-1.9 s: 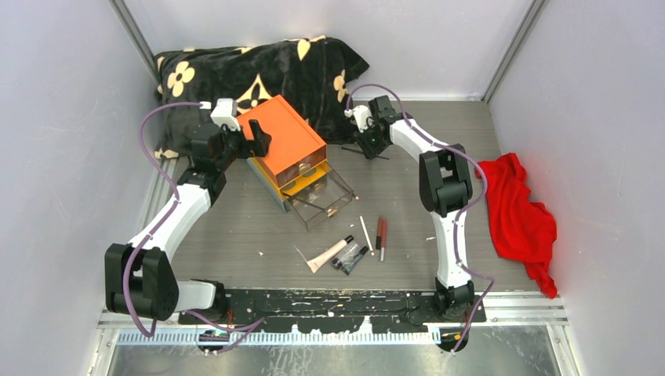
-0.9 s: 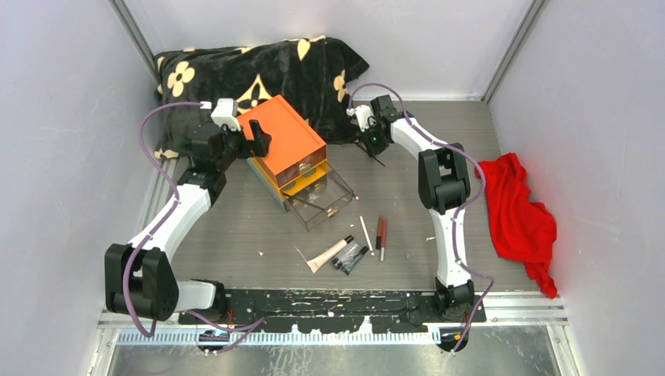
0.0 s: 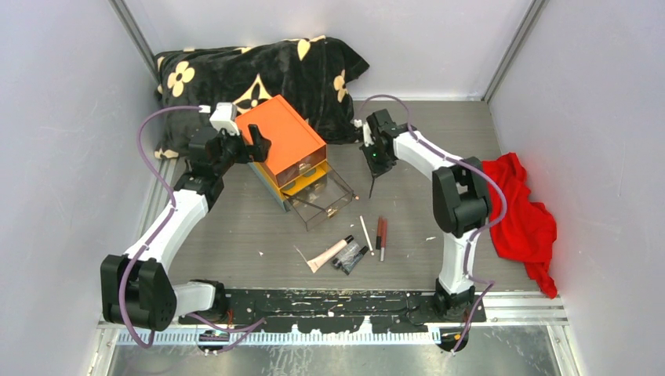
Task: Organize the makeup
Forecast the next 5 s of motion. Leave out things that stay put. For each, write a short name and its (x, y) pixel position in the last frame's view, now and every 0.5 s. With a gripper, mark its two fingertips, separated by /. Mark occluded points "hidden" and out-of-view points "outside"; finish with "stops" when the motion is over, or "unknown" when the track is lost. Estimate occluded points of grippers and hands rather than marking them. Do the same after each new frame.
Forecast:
thin black makeup pencil: (374, 179) (387, 182) (395, 187) (404, 190) (415, 195) (421, 200) (425, 204) (427, 206) (428, 205) (428, 204) (422, 192)
robot's right gripper: (374, 176)/(375, 176) (376, 171)/(383, 170) (391, 183)/(397, 183) (394, 181)/(401, 182) (403, 182)/(410, 184) (423, 181)/(430, 184) (429, 191)/(436, 194) (430, 195)/(437, 198) (433, 192)/(438, 195) (435, 191)/(436, 192) (435, 189)/(436, 190)

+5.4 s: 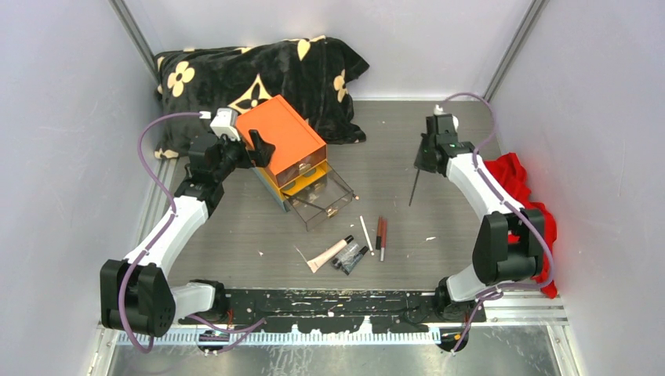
thin black makeup pencil: (416, 182) (369, 166) (345, 174) (324, 187) (320, 196) (317, 197) (315, 197) (314, 194) (316, 196) stops
robot's right gripper: (418, 165)/(419, 166) (368, 145)/(369, 145) (337, 156)/(338, 156) (320, 167)/(321, 167) (316, 176)/(317, 176) (316, 183)/(317, 183) (313, 183)/(314, 183) (305, 177)/(317, 179) (317, 166)/(330, 165) (374, 178)/(391, 176) (365, 186)/(379, 182)

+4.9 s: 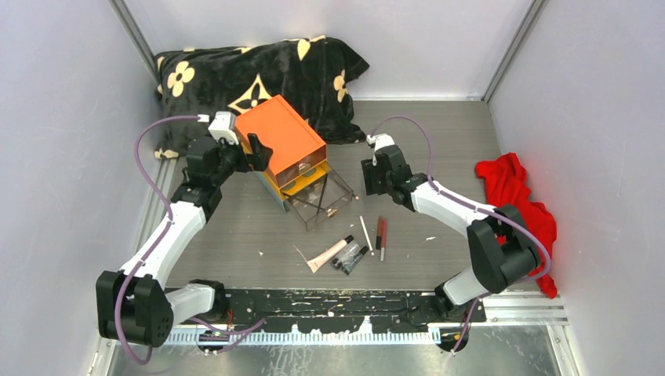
thin black brush with pale tip: (344, 183) (344, 183) (344, 183) (344, 183) (351, 180) (365, 179) (383, 180) stops
robot's right gripper: (367, 184)/(381, 180) (356, 192)/(368, 187) (350, 192)/(360, 188) (349, 191)/(356, 188) (358, 191)/(359, 190) (370, 188)/(370, 188) (383, 176)/(383, 176) (378, 179)/(389, 177) stops

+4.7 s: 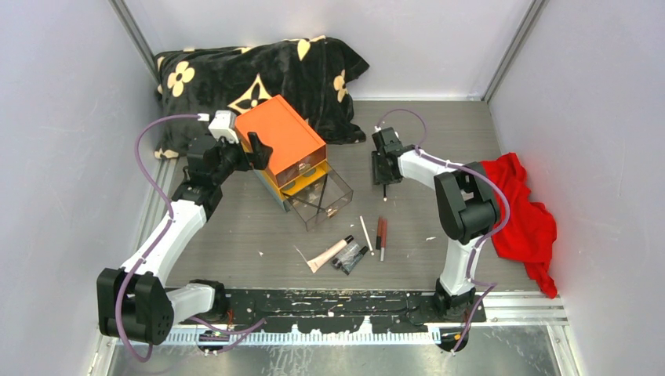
thin black brush with pale tip: (384, 180) (384, 180) (387, 179) (398, 176) (415, 173) (434, 177) (434, 177) (433, 179) (430, 182) (429, 187) (428, 192)
robot's right gripper: (379, 183)/(388, 182) (381, 180)/(389, 180) (387, 179)/(387, 179) (394, 183)/(394, 183) (387, 159)/(387, 159) (415, 169)/(427, 169) (427, 171)/(441, 170) (429, 174)/(443, 174) (424, 175)/(437, 176) (417, 184)/(430, 185) (419, 184)/(433, 187)

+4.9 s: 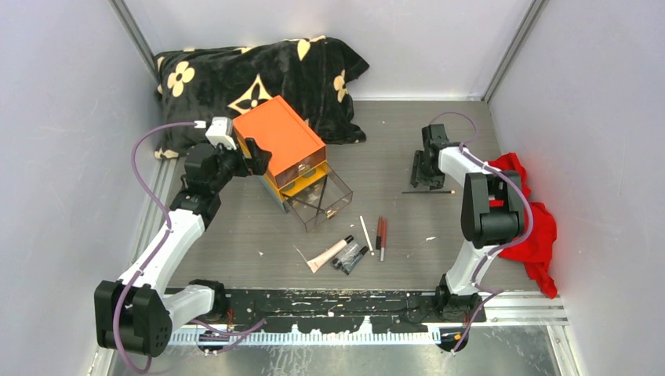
thin black brush with pale tip: (428, 192) (428, 192) (428, 192) (427, 191) (427, 189) (430, 191) (424, 191) (402, 183) (377, 165) (354, 179) (332, 192)
robot's right gripper: (416, 186)/(430, 188) (432, 183)/(446, 189) (431, 186)/(442, 193) (429, 189)/(438, 197) (432, 182)/(439, 188) (438, 185)/(438, 186) (426, 186)/(426, 187) (401, 173)/(402, 173) (372, 152)/(373, 152) (332, 169)/(333, 169) (313, 185)/(314, 185)

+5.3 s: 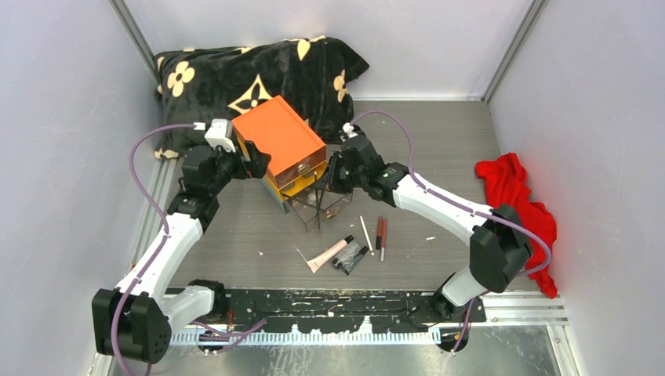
thin black makeup pencil: (321, 196) (321, 196) (321, 196) (321, 196) (321, 196) (320, 196) (309, 184) hidden hidden hidden hidden
thin black brush with pale tip: (317, 201) (314, 198) (313, 200) (310, 201) (310, 201) (309, 198) (298, 187) hidden hidden hidden hidden
clear organizer drawer: (320, 198) (320, 198) (320, 198) (320, 198) (320, 198) (318, 196) (303, 185) (296, 179) stops
robot's right gripper: (316, 187)/(316, 187) (313, 184)/(314, 185) (306, 177)/(314, 180) (324, 183)/(331, 183) (357, 211)/(357, 211) (344, 206)/(344, 206) (328, 190)/(328, 190) (313, 179)/(313, 179) (316, 183)/(325, 181) (323, 198)/(338, 191) (315, 196)/(330, 187)

